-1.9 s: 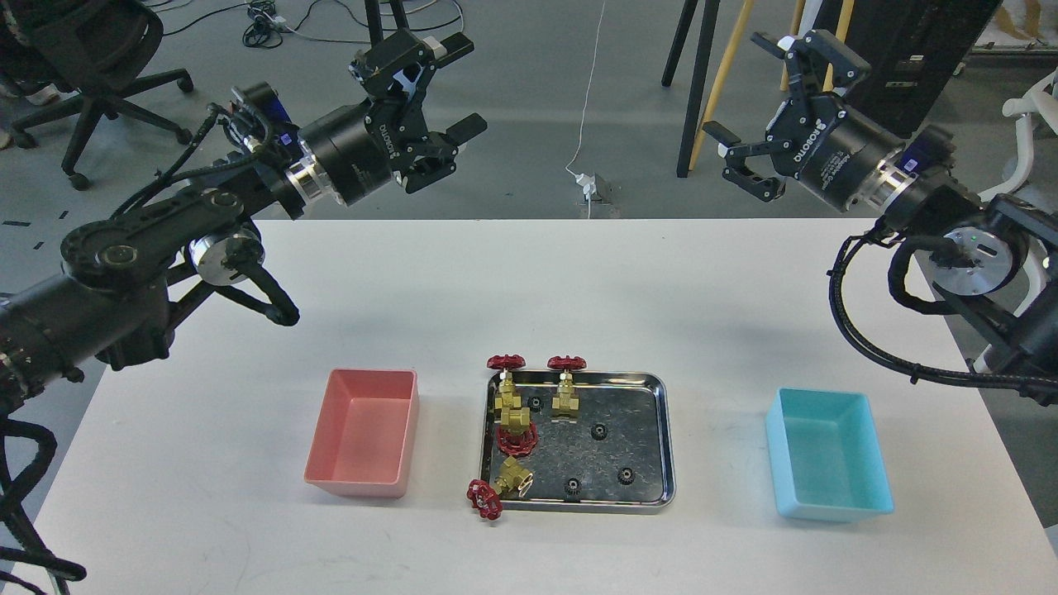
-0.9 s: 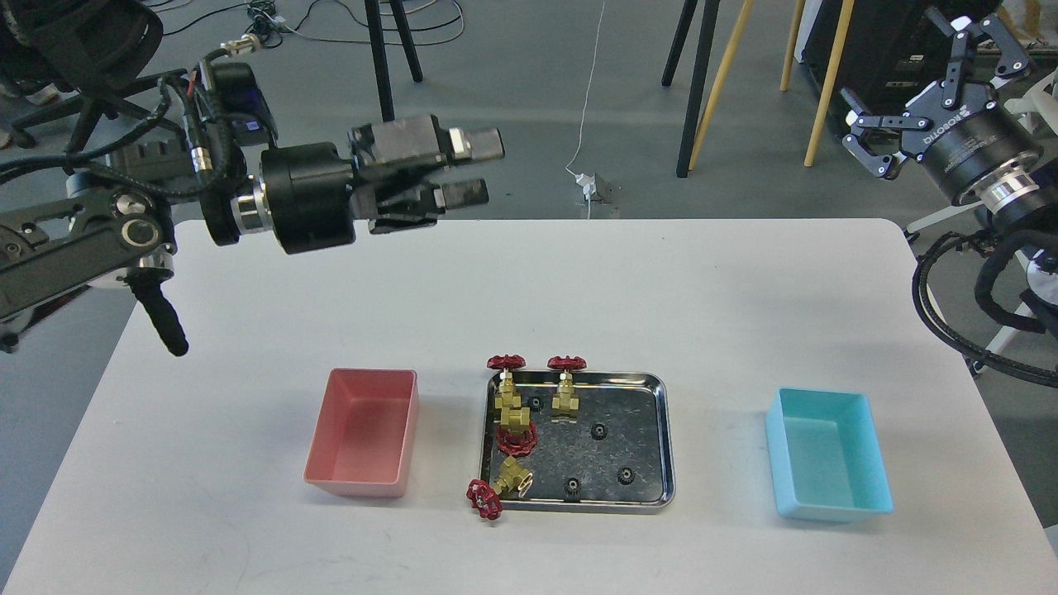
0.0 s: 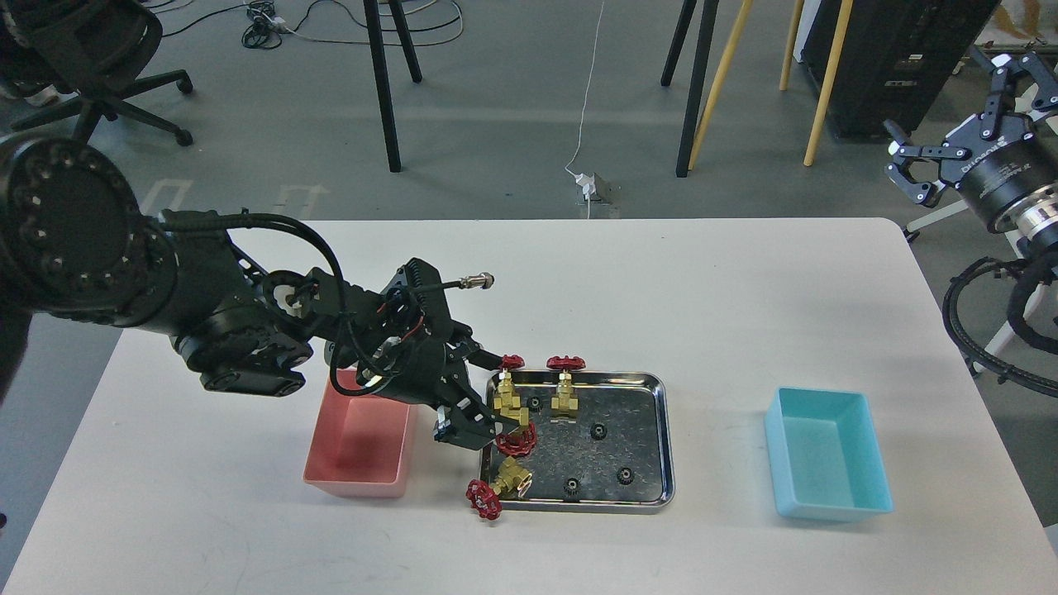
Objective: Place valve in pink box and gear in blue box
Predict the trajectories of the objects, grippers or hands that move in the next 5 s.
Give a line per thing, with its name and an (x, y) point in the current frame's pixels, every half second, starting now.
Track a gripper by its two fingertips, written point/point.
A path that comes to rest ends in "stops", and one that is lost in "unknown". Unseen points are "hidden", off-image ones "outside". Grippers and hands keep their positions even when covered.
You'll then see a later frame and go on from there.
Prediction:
brass valve with red handwheel: (516, 433) (516, 433) (516, 433) (516, 433) (517, 434) (513, 421) (444, 368) (377, 390) (360, 426) (380, 440) (383, 449)
robot's left gripper: (506, 422)/(489, 364) (511, 438)/(494, 381) (503, 435)/(487, 386) (508, 443)/(496, 404) (505, 429)/(502, 418) (504, 415)/(502, 408) (453, 354)/(450, 348) (350, 387)/(346, 381) (335, 418)/(329, 407) (360, 415)/(338, 381) (384, 261)/(346, 236)
robot's right gripper: (967, 52)/(888, 118) outside outside outside outside outside outside outside outside outside (777, 29)/(774, 110)

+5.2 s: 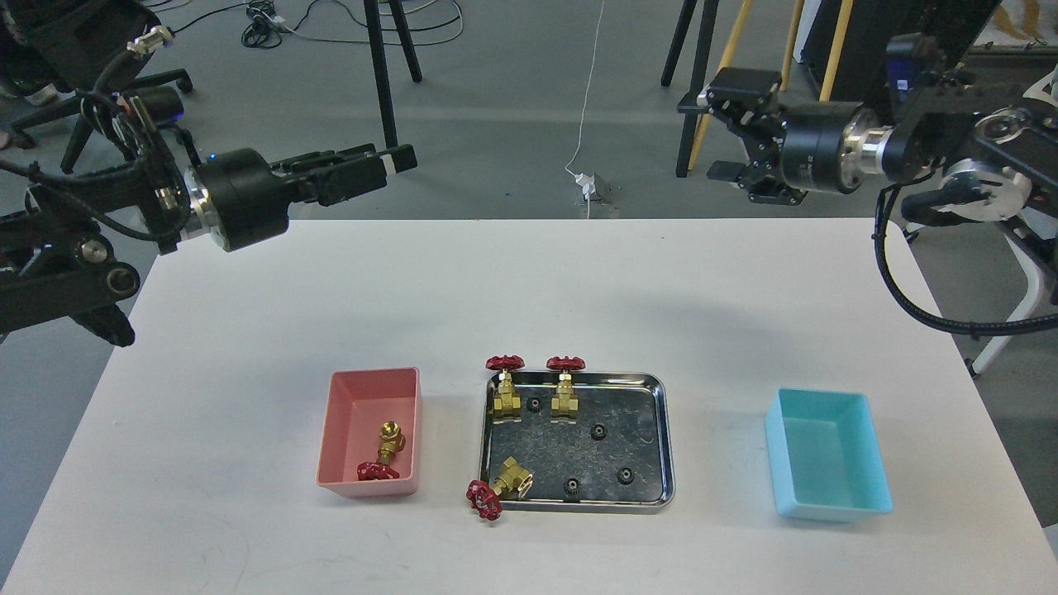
small black gear: (625, 476) (625, 476) (625, 476) (625, 476) hidden hidden hidden hidden hidden (603, 450) (675, 397)
robot's left gripper: (404, 158)/(367, 159) outside/(526, 44) (529, 29)/(529, 87) (543, 61)/(543, 118) (539, 71)/(540, 126) (536, 76)/(537, 131) (538, 79)/(538, 134) (539, 86)/(539, 141) (541, 87)/(542, 142) (542, 89)/(543, 144) (559, 89)/(561, 145)
robot's right gripper: (674, 111)/(703, 171) (584, 383)/(646, 372) (602, 454)/(637, 433) (595, 476)/(628, 453) (610, 479)/(643, 457) (612, 481)/(644, 459) (614, 482)/(645, 462) (617, 484)/(643, 467) (621, 482)/(640, 470) (622, 477)/(630, 473) (661, 365)/(669, 362)

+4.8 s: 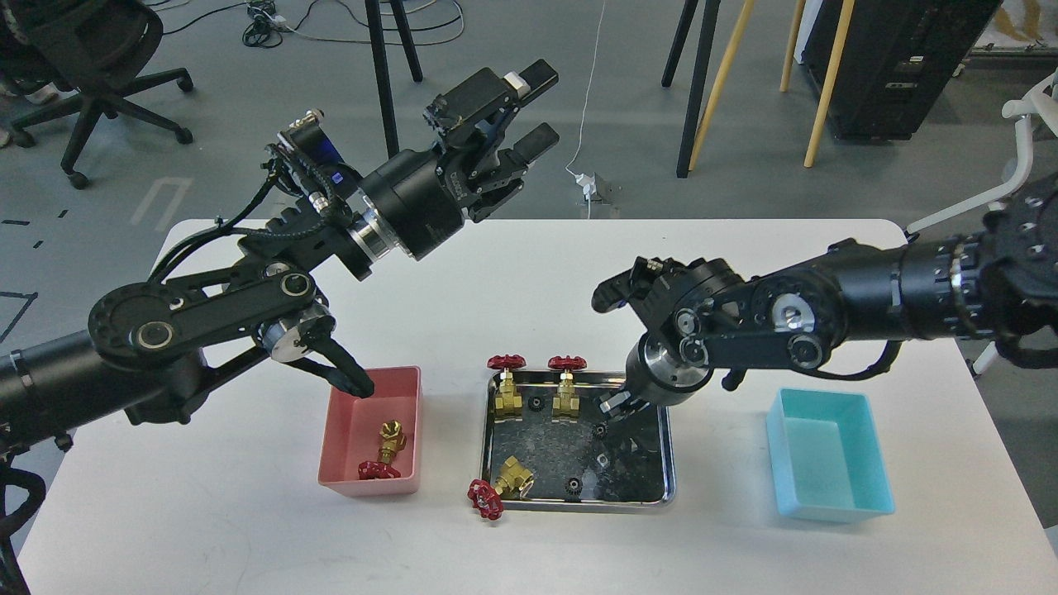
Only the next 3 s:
small black gear: (610, 412) (820, 364) (853, 412) (830, 461) (836, 451) stops
robot's left gripper: (547, 91)/(548, 146) (582, 90)/(583, 148) (604, 102)/(605, 160) (599, 115)/(601, 171) (582, 112)/(584, 167) outside/(469, 24) outside/(364, 53)
robot's right gripper: (622, 412)/(630, 407) (819, 372)/(828, 370) (865, 424)/(882, 422) (832, 443)/(867, 440) (798, 307)/(832, 321) outside/(844, 1) outside/(819, 42)

